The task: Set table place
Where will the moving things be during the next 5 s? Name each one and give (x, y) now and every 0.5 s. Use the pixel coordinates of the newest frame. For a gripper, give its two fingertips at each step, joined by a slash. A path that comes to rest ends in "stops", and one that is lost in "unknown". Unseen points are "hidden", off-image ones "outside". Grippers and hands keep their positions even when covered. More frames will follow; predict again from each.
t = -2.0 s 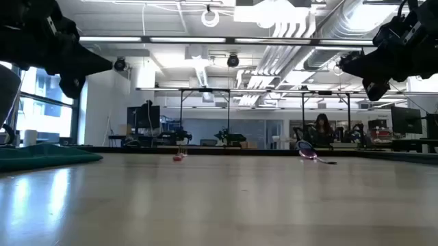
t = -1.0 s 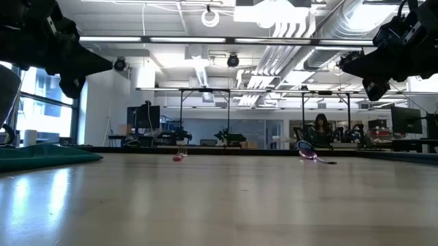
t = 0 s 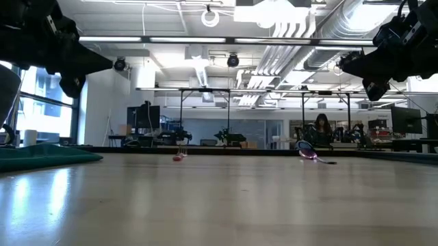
green plate: hidden hidden hidden hidden hidden hidden hidden hidden hidden (435, 167) (395, 163)
robot's left gripper: (113, 66)/(113, 66) (114, 65)/(114, 65) (115, 66)/(115, 66) (121, 45)/(121, 45) (134, 53)/(134, 53) (140, 45)/(140, 45) stops
robot's right gripper: (343, 71)/(343, 71) (343, 71)/(343, 71) (338, 73)/(338, 73) (335, 65)/(335, 65) (349, 61)/(349, 61) outside outside outside outside outside (381, 109)/(381, 109)

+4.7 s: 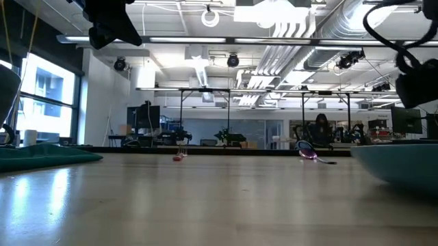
green plate: (435, 167) (367, 160) (299, 153) (260, 151) (263, 155) (264, 159) stops
robot's left gripper: (141, 45)/(141, 45) (141, 45)/(141, 45) (135, 50)/(135, 50) (135, 50)/(135, 50) (135, 50)/(135, 50) (135, 50)/(135, 50) (120, 63)/(120, 63) (41, 29)/(40, 28) outside outside outside
robot's right gripper: outside (322, 72)/(322, 72) (265, 96)/(265, 96) (279, 147)/(279, 147) (274, 152)/(275, 152) (273, 152)/(275, 152) (270, 130)/(272, 130) (250, 68)/(251, 69) (253, 39)/(254, 41) (260, 41)/(260, 42) (260, 41)/(260, 42)

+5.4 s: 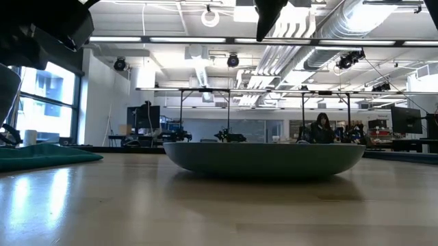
dark gray bowl: (4, 97) (10, 109) (162, 31) (231, 56) (238, 109) (245, 124) (255, 126) (260, 128) stops
robot's left gripper: outside outside (196, 35)/(196, 35) (218, 69)/(218, 69) (239, 104)/(239, 104) (237, 126)/(237, 126) (239, 129)/(240, 128) (239, 86)/(244, 84) (191, 84)/(198, 88) (154, 115)/(168, 115) (169, 123)/(183, 121)
robot's right gripper: (260, 41)/(260, 42) (266, 39)/(266, 40) (284, 13)/(285, 15) (290, 4)/(291, 7) (288, 4)/(290, 7) (289, 5)/(291, 7) (290, 5)/(291, 7) (290, 5)/(291, 7) (290, 5)/(291, 7) (298, 5)/(300, 5) (293, 31)/(296, 30)

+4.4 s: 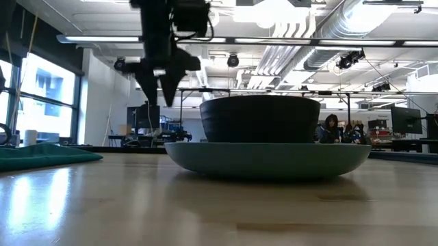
robot's left gripper: (156, 107)/(169, 108) (169, 122)/(183, 121) (173, 121)/(189, 119) (174, 143)/(191, 141) (179, 147)/(196, 145) (173, 151)/(190, 149) (169, 160)/(186, 159) (179, 160)/(181, 160) (179, 161)/(180, 161) (188, 154)/(188, 154) (191, 148)/(191, 148)
robot's right gripper: (297, 2)/(299, 3) (295, 25)/(299, 24) (281, 49)/(284, 49) (284, 55)/(286, 55) (281, 55)/(282, 55) stops

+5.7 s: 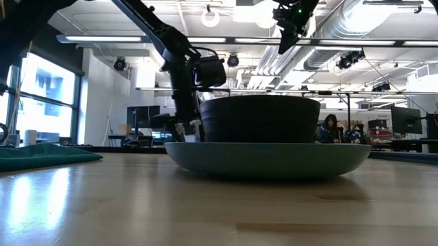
robot's left gripper: (188, 151)/(203, 149) (191, 158)/(205, 157) (197, 158)/(199, 158) (197, 158)/(197, 158) (197, 153)/(197, 153) (199, 145)/(202, 144) (194, 147)/(206, 147) (199, 156)/(210, 156) (206, 155)/(206, 155) (205, 155)/(205, 155) (213, 143)/(218, 143)

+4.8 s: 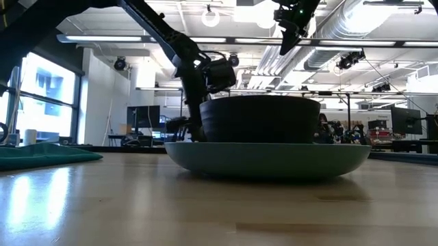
pink plastic fork: hidden hidden hidden hidden hidden hidden (209, 145) (216, 103) (211, 52) (211, 37) (214, 32)
robot's left gripper: (210, 151)/(211, 151) (203, 141)/(215, 139) (210, 142)/(225, 138) (216, 152)/(229, 146) (216, 153)/(223, 150) (218, 153)/(219, 153) (219, 150)/(219, 150) (230, 110)/(230, 110) (222, 47)/(222, 47) (226, 33)/(226, 33) (231, 25)/(231, 25)
robot's right gripper: (281, 55)/(282, 55) (281, 55)/(282, 55) (280, 55)/(281, 55) (279, 55)/(281, 55) (280, 55)/(282, 55) (280, 55)/(282, 55) (281, 55)/(283, 55) (279, 54)/(279, 54) (255, 55)/(255, 56) (233, 37)/(230, 47) (221, 27)/(216, 41)

